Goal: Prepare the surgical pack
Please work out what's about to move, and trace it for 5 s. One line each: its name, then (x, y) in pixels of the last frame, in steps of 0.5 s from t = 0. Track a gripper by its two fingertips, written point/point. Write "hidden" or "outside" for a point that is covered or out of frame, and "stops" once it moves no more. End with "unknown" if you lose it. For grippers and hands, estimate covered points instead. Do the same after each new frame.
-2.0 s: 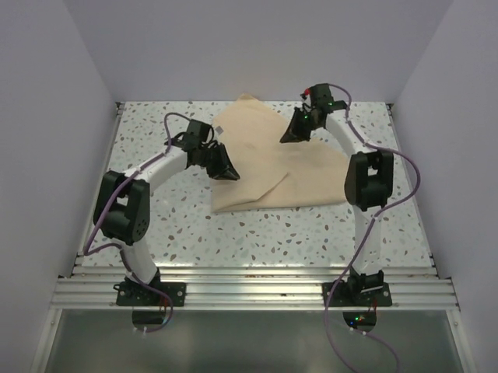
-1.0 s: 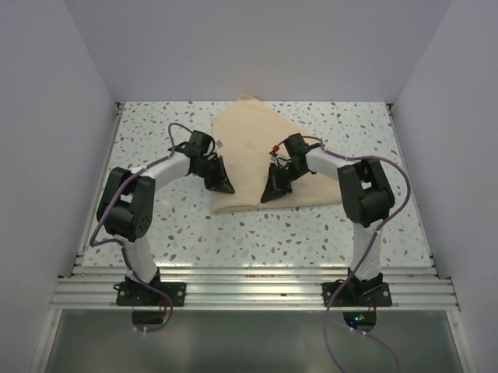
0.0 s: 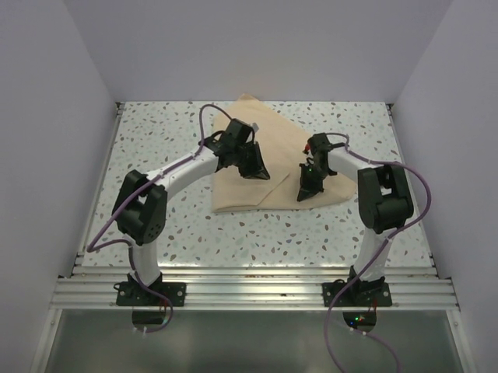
beige cloth wrap: (272, 162) (272, 162) (272, 162) (272, 162) (272, 162) (272, 162) (272, 162) (272, 162) (269, 160) (259, 158) (250, 156)
robot's left gripper: (268, 177)/(269, 177) (257, 170)/(258, 170) (255, 171)/(257, 170) (249, 167)/(251, 166) (249, 163)/(251, 163) (244, 162)/(247, 161) (257, 169)/(258, 169) (263, 176)/(265, 176) (239, 164)/(241, 163) (194, 174)/(196, 173) (199, 183)/(200, 182)
robot's right gripper: (299, 200)/(299, 200) (297, 169)/(297, 169) (291, 176)/(291, 176) (290, 158)/(290, 158) (287, 159)/(287, 159) (338, 145)/(352, 152) (351, 169)/(365, 180) (353, 171)/(361, 177) (355, 170)/(355, 170) (294, 134)/(294, 134) (243, 137)/(243, 137)

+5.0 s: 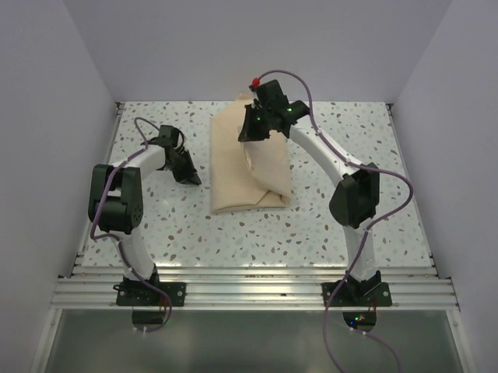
robot's left gripper: (199, 183)/(200, 182) (201, 184)/(202, 184) (201, 185)/(202, 185) (200, 181)/(203, 179) (208, 165)/(208, 165) (224, 170)/(224, 170) (223, 176)/(223, 176) stops
robot's right gripper: (241, 139)/(241, 139) (227, 150)/(227, 150) (219, 155)/(219, 155) (211, 159)/(223, 160) (246, 158)/(247, 158) (262, 183)/(262, 183) (269, 198)/(269, 198) (252, 168)/(252, 168) (244, 203)/(244, 203) (270, 178)/(270, 178) (292, 204)/(292, 204)

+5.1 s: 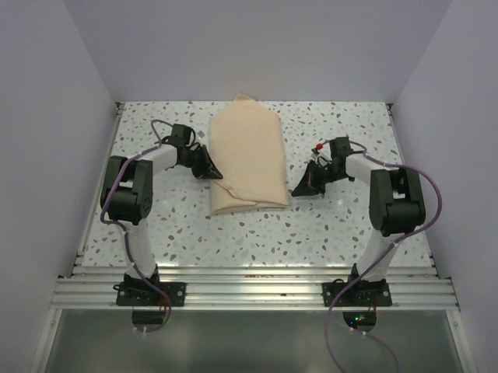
robot's left gripper: (222, 177)/(222, 177) (221, 177)/(221, 177) (220, 171)/(221, 171) (225, 160)/(226, 160) (226, 144)/(227, 143) (217, 129)/(219, 126) (201, 122)/(205, 117) (211, 126)/(216, 121) (211, 126)/(215, 122) (214, 124)/(214, 124) (212, 117)/(212, 117)
robot's right gripper: (292, 195)/(292, 195) (280, 186)/(280, 186) (280, 163)/(280, 163) (267, 154)/(267, 154) (268, 136)/(268, 136) (270, 121)/(271, 122) (278, 117)/(281, 121) (278, 120)/(284, 125) (274, 120)/(279, 124) (273, 123)/(274, 123) (271, 116)/(271, 117)

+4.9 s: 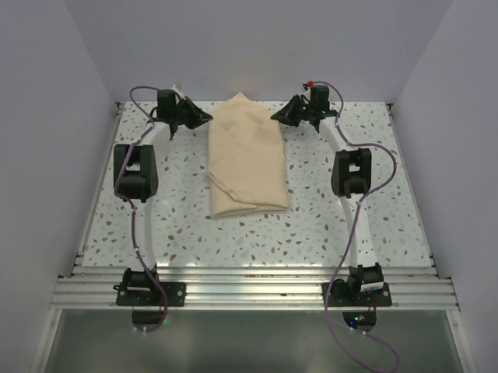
beige cloth wrap: (247, 157) (246, 154) (247, 165) (247, 184) (245, 194) (245, 194) (245, 194) (245, 194) (245, 192) (246, 195) (247, 203)
robot's left gripper: (212, 118)/(212, 118) (211, 122)/(211, 122) (208, 137)/(208, 137) (204, 165)/(204, 165) (202, 191)/(204, 190) (188, 184)/(197, 181) (188, 183)/(196, 181) (189, 184)/(197, 181) (187, 184)/(195, 180) (188, 185)/(196, 180) (193, 187)/(202, 181)
robot's right gripper: (271, 119)/(272, 119) (273, 121)/(274, 121) (280, 140)/(281, 140) (286, 163)/(287, 164) (287, 181)/(291, 183) (270, 148)/(286, 153) (249, 157)/(262, 162) (238, 165)/(247, 169) (239, 160)/(240, 161) (235, 181)/(239, 182) (259, 178)/(278, 180)

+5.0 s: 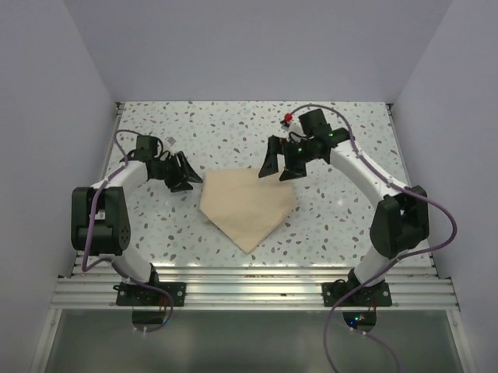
beige cloth wrap: (247, 204) (247, 204) (247, 204) (244, 205) (232, 210) (226, 213) (234, 213) (251, 199) stops
robot's left gripper: (193, 187)/(202, 181) (197, 183)/(205, 177) (204, 186)/(206, 185) (204, 181)/(204, 181) (193, 187)/(193, 187) (186, 194)/(191, 190) (191, 206)/(195, 202) (206, 216)/(211, 211) (192, 217)/(202, 212) (230, 200)/(243, 204) (236, 213)/(249, 223)
robot's right gripper: (259, 177)/(278, 180) (284, 178)/(304, 185) (282, 194)/(293, 200) (281, 192)/(282, 193) (267, 215)/(268, 216) (264, 214)/(278, 223) (255, 199)/(270, 211) (251, 155)/(267, 166) (301, 149)/(320, 162) (303, 194)/(317, 204) (304, 211)/(319, 220)

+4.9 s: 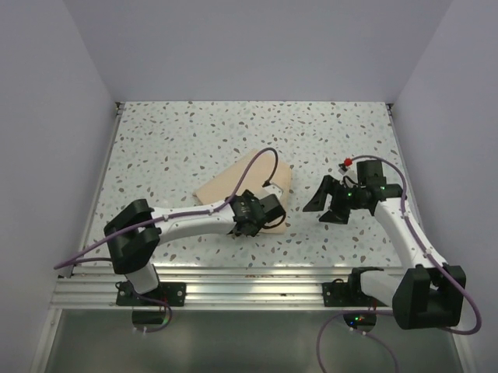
beige cloth wrap: (250, 196) (250, 196) (250, 195) (251, 194) (251, 193) (250, 191) (240, 194) (238, 194) (238, 194) (239, 194) (241, 198)
robot's left gripper: (236, 213)/(249, 222) (229, 217)/(241, 226) (235, 219)/(237, 220) (243, 215)/(244, 215) (246, 216)/(247, 217) (251, 211)/(253, 212) (254, 213)/(255, 214) (244, 195)/(262, 202) (251, 193)/(269, 200) (253, 197)/(254, 197) (255, 194)/(256, 194)
robot's right gripper: (304, 209)/(319, 218) (303, 212)/(317, 221) (302, 213)/(315, 222) (286, 213)/(291, 217) (271, 207)/(271, 207) (254, 198)/(254, 198) (252, 194)/(252, 194) (258, 196)/(258, 196) (276, 196)/(276, 196) (279, 198)/(279, 198) (270, 197)/(270, 197)

